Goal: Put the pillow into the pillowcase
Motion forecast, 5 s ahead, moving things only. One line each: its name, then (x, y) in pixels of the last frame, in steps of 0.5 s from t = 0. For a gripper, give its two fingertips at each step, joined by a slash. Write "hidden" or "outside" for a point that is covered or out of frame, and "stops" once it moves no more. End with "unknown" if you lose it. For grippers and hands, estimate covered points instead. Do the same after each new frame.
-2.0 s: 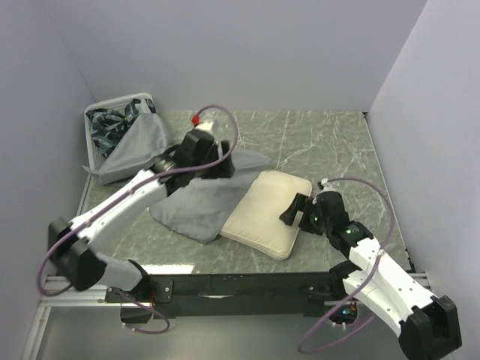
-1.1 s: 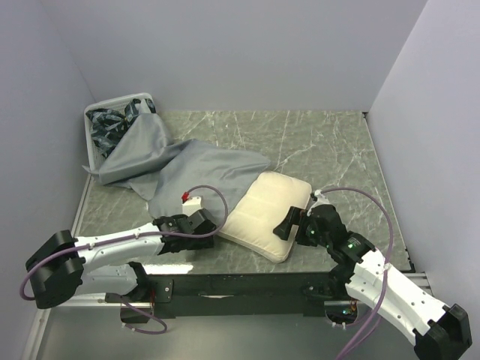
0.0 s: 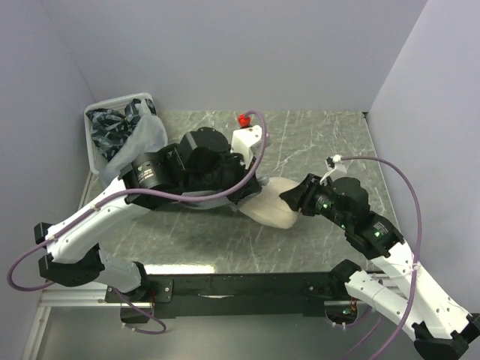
cream pillow: (244, 193) (242, 210) (240, 195) (241, 206) (241, 207) (241, 207) (273, 177) (273, 178) (305, 164) (281, 175) (272, 184)
grey pillowcase: (174, 168) (189, 225) (190, 191) (191, 193) (187, 191) (184, 189) (232, 175) (236, 176) (264, 182) (268, 158) (251, 165)
robot's left gripper: (262, 188)/(262, 188) (259, 165)/(259, 165) (254, 137)/(258, 137) (226, 117)/(248, 115) (221, 190)/(242, 197) (233, 204)/(233, 204) (310, 167)/(310, 167) (314, 177)/(314, 177) (320, 156)/(320, 156) (315, 158)/(316, 158) (260, 199)/(277, 206)
robot's right gripper: (279, 195)/(287, 196) (274, 185)/(291, 189) (275, 165)/(294, 175) (292, 171)/(310, 183) (274, 205)/(292, 211) (267, 214)/(281, 219) (286, 179)/(286, 179) (284, 186)/(284, 186) (336, 156)/(336, 156) (295, 195)/(295, 195) (292, 200)/(292, 200)

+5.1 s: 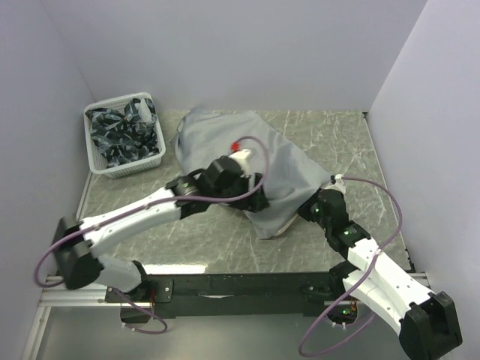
cream pillow: (271, 185) (269, 185) (268, 184) (268, 183) hidden (337, 120) (288, 133) (251, 142) (249, 161) stops
grey pillowcase: (249, 166) (248, 166) (247, 165) (246, 165) (246, 173) (291, 147) (272, 144) (251, 138) (242, 145) (241, 143) (239, 142)
robot's left gripper: (250, 200)/(268, 205) (238, 234)/(255, 239) (258, 225)/(274, 232) (274, 235)/(274, 235) (298, 245)/(298, 245) (325, 166)/(325, 166) (259, 104)/(259, 104) (229, 152)/(229, 152) (223, 147)/(223, 147) (220, 148)/(220, 148) (218, 151)/(218, 151)
robot's right gripper: (291, 200)/(291, 200) (289, 197)/(289, 197) (289, 195)/(289, 195) (290, 193)/(290, 193) (291, 187)/(291, 187) (329, 122)/(329, 122) (322, 87)/(322, 87) (270, 135)/(276, 136) (298, 142)/(318, 149) (285, 197)/(299, 202) (282, 183)/(294, 188)

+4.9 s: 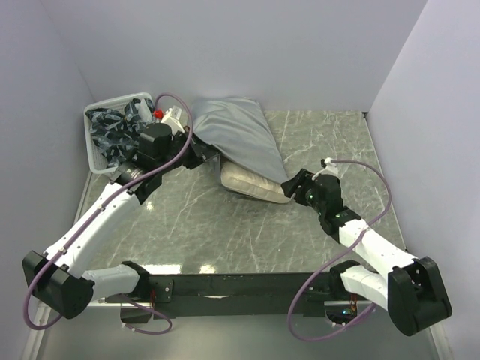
cream pillow: (247, 160) (246, 162) (244, 162) (243, 162) (243, 162) (243, 150) (242, 132) hidden hidden hidden hidden
grey pillowcase: (239, 142) (238, 142) (238, 142) (236, 142) (235, 141) (235, 136) (240, 115) (272, 129) (303, 134) (312, 136) (304, 140)
robot's left gripper: (218, 151)/(218, 151) (218, 152)/(218, 152) (216, 153)/(216, 153) (214, 154)/(214, 154) (212, 155)/(212, 155) (211, 148)/(211, 148) (175, 52)/(175, 52) (162, 33)/(164, 32) (184, 43)/(187, 44) (220, 95)/(232, 95) (232, 115)/(242, 116)
robot's right gripper: (283, 184)/(295, 189) (282, 186)/(292, 190) (279, 193)/(288, 196) (278, 189)/(288, 194) (282, 183)/(293, 188) (284, 180)/(284, 180) (337, 71)/(337, 71) (368, 34)/(368, 34) (404, 10)/(404, 10) (378, 13)/(378, 13) (353, 22)/(353, 22)

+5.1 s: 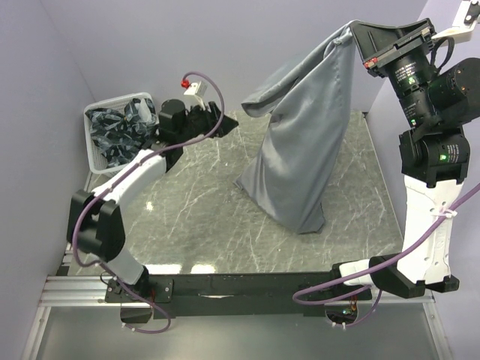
grey pillowcase: (301, 141) (302, 141) (304, 142) (305, 142) (306, 142) (307, 142) (311, 133) (315, 102) (330, 113) (340, 146) (282, 161)
robot's left gripper: (229, 121)/(238, 123) (235, 124)/(246, 128) (240, 103)/(252, 106) (252, 103)/(260, 105) (257, 106)/(266, 108) (259, 107)/(267, 109) (264, 75)/(264, 75) outside outside (283, 80)/(283, 80) (162, 130)/(162, 130)
robot's right gripper: (353, 22)/(353, 22) (354, 22)/(354, 22) (353, 26)/(353, 26) (353, 28)/(353, 28) (355, 29)/(355, 29) (357, 30)/(357, 30) (364, 27)/(364, 27) (422, 11)/(422, 11) outside outside (274, 56)/(274, 56)

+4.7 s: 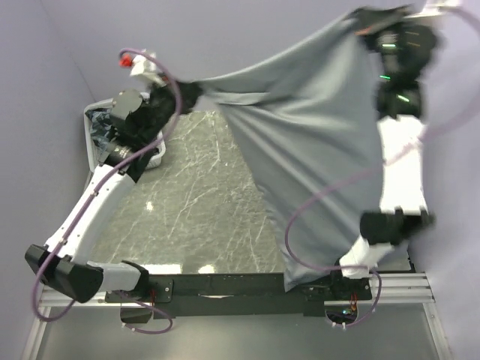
grey pillowcase: (326, 150) (242, 171) (251, 175) (267, 175) (275, 175) (286, 173) (293, 171) (295, 171) (294, 170) (290, 171) (283, 176)
robot's left gripper: (204, 82)/(204, 82) (140, 155)/(140, 155) (169, 163)/(169, 163) (199, 177)/(199, 177) (189, 221)/(199, 210) (191, 190)/(199, 182) (211, 207)/(215, 204) (191, 164)/(198, 157) (197, 154)/(202, 149) (189, 133)/(189, 133) (189, 134)/(189, 134)
robot's right gripper: (357, 9)/(357, 9) (236, 93)/(238, 94) (255, 126)/(270, 136) (290, 168)/(303, 185) (295, 161)/(312, 176) (268, 178)/(288, 187) (290, 173)/(310, 184) (235, 188)/(255, 188) (213, 221)/(232, 215) (221, 235)/(221, 235) (195, 238)/(195, 238)

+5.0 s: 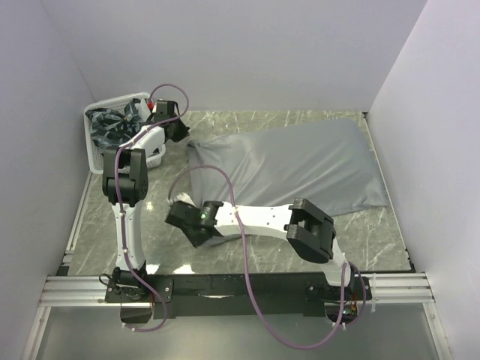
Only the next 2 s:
robot's left gripper: (189, 134)/(189, 134) (181, 129)/(187, 123) (174, 108)/(189, 96) (207, 134)/(229, 125) (203, 179)/(226, 173)
robot's right gripper: (198, 240)/(198, 240) (175, 248)/(189, 237) (174, 225)/(195, 212) (249, 170)/(273, 171) (264, 182)/(287, 185)

